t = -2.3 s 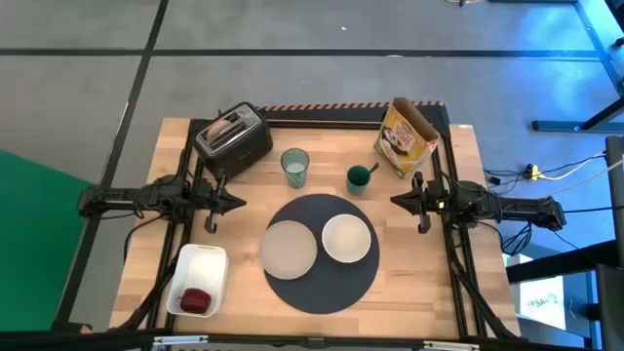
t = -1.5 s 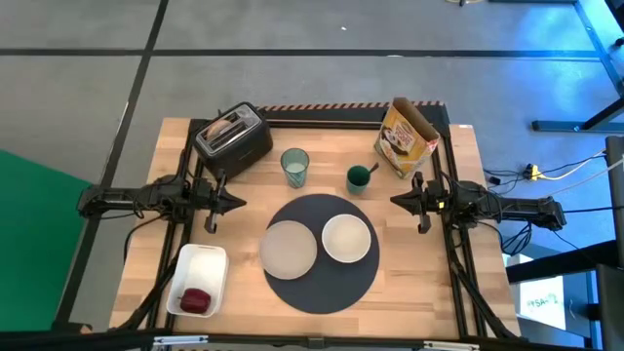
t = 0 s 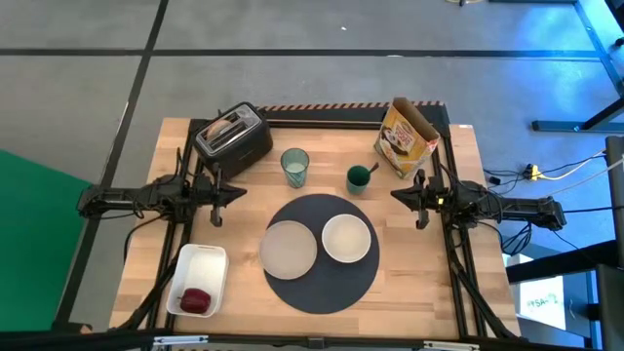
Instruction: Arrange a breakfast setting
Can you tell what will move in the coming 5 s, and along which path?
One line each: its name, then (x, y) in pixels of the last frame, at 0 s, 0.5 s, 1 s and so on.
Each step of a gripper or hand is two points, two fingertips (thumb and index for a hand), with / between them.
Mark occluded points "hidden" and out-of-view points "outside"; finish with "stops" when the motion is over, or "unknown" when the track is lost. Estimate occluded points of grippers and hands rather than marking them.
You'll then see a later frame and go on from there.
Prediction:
robot's left gripper: (247, 192)/(247, 192) (239, 167)/(239, 167) (238, 163)/(238, 163) (274, 150)/(275, 151) (295, 126)/(302, 132) (317, 105)/(323, 112) (325, 106)/(330, 114) (331, 110)/(335, 120) (332, 111)/(336, 122) (334, 114)/(338, 126) (348, 100)/(351, 111)
robot's right gripper: (391, 194)/(391, 194) (396, 177)/(396, 177) (397, 173)/(397, 173) (394, 180)/(395, 177) (393, 182)/(396, 174) (403, 170)/(408, 162) (426, 127)/(441, 118) (435, 142)/(449, 137) (424, 167)/(437, 160) (424, 158)/(442, 152) (421, 153)/(439, 147)

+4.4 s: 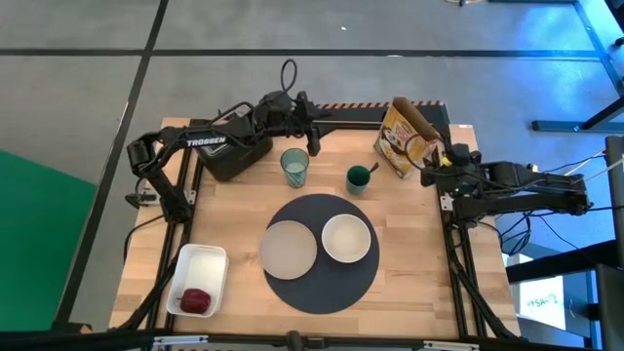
human hand: outside (302, 346)/(305, 337) (320, 342)/(325, 332) (339, 337)/(344, 328) (357, 332)/(364, 323) (375, 332)/(367, 326) (377, 336)/(366, 331) (378, 340)/(366, 336) (367, 344)/(351, 343) outside outside
robot's left gripper: (334, 114)/(338, 127) (343, 104)/(346, 115) (366, 108)/(368, 119) (384, 108)/(386, 119) (389, 112)/(391, 124) (396, 114)/(395, 127) (395, 117)/(393, 130) (396, 126)/(394, 139) (393, 128)/(393, 141) (388, 143)/(388, 156) (398, 140)/(402, 155)
robot's right gripper: (424, 158)/(442, 153) (421, 154)/(439, 148) (418, 151)/(437, 146) (415, 151)/(434, 147) (409, 159)/(427, 153) (409, 158)/(427, 153) (397, 163)/(411, 156) (392, 161)/(402, 157) (401, 150)/(412, 147) stops

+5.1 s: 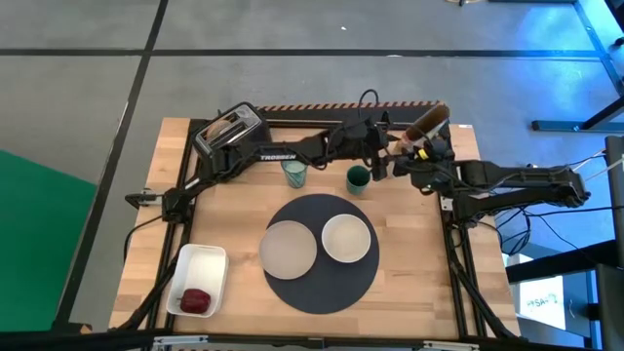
robot's left gripper: (400, 141)/(403, 156) (396, 138)/(401, 153) (396, 141)/(402, 155) (396, 144)/(402, 158) (396, 145)/(402, 160) (395, 143)/(401, 158) (394, 145)/(401, 159) (385, 139)/(390, 154) (382, 122)/(386, 141) (397, 137)/(392, 161) (391, 131)/(393, 154)
robot's right gripper: (402, 149)/(413, 148) (417, 134)/(427, 132) (440, 120)/(451, 125) (436, 116)/(450, 124) (438, 124)/(442, 125) (436, 113)/(436, 114) (432, 107)/(432, 107) (422, 114)/(422, 114) (422, 125)/(422, 125) stops

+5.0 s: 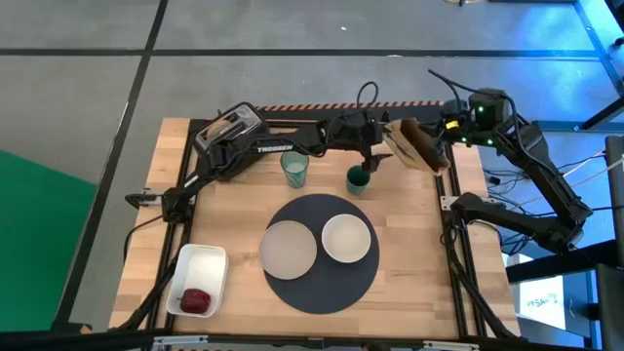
yellow Panda Puffs cereal box: (415, 146) (403, 136) (401, 136) (400, 137) (400, 137) (400, 137) (400, 137) (400, 137) (382, 127) (365, 116) (355, 111)
human hand: outside outside outside outside (333, 346)/(342, 334) (343, 342)/(350, 327) (349, 344)/(358, 332) (348, 348)/(359, 341) outside outside outside
robot's left gripper: (391, 131)/(393, 154) (389, 127)/(392, 149) (391, 137)/(393, 160) (378, 136)/(376, 158) (368, 111)/(372, 131) (375, 122)/(379, 140) (383, 131)/(387, 149) (388, 137)/(388, 138) (367, 88)/(367, 89) (338, 104)/(338, 104) (335, 111)/(335, 111)
robot's right gripper: (420, 128)/(420, 128) (421, 138)/(421, 138) (419, 129)/(419, 129) (420, 126)/(420, 126) (419, 126)/(419, 126) (419, 126)/(419, 126) (418, 127)/(418, 127) (419, 120)/(419, 120) (435, 106)/(443, 101) (390, 112)/(399, 99) (364, 125)/(366, 118)

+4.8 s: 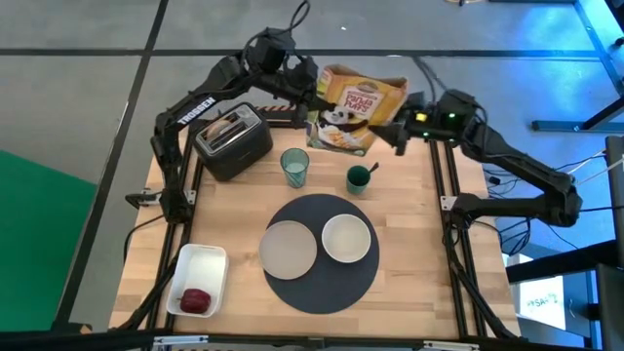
yellow Panda Puffs cereal box: (355, 110) (355, 113) (371, 108) (382, 94) (379, 115) (353, 174) (325, 216) (318, 226) (311, 237) (310, 243) (310, 246)
robot's left gripper: (335, 108)/(335, 108) (333, 114)/(332, 120) (336, 132)/(333, 150) (348, 126)/(349, 149) (343, 149)/(343, 161) (310, 204)/(311, 216) (274, 237)/(277, 250) (265, 255)/(269, 267) (272, 255)/(279, 265) (277, 267)/(284, 277) (284, 264)/(292, 272)
robot's right gripper: (368, 126)/(373, 112) (370, 121)/(370, 120) (388, 108)/(388, 108) (398, 98)/(398, 98) (395, 117)/(394, 112) (433, 110)/(437, 97) (422, 134)/(426, 127) (418, 153)/(421, 143) (418, 157)/(421, 145) (418, 163)/(423, 152) (418, 164)/(423, 152)

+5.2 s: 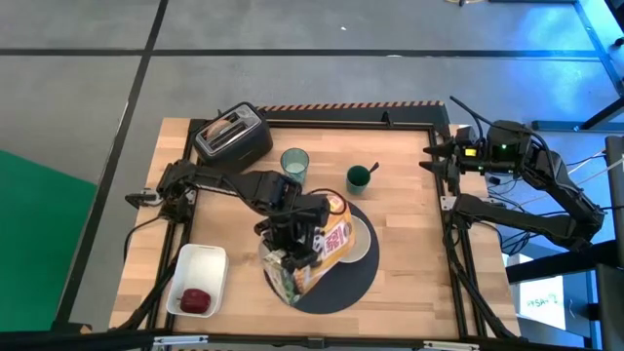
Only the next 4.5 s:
robot's left gripper: (284, 265)/(292, 273) (282, 269)/(291, 276) (282, 269)/(292, 276) (286, 270)/(296, 275) (289, 267)/(299, 272) (290, 268)/(301, 273) (293, 270)/(305, 274) (294, 269)/(306, 273) (297, 270)/(309, 274) (295, 274)/(306, 279)

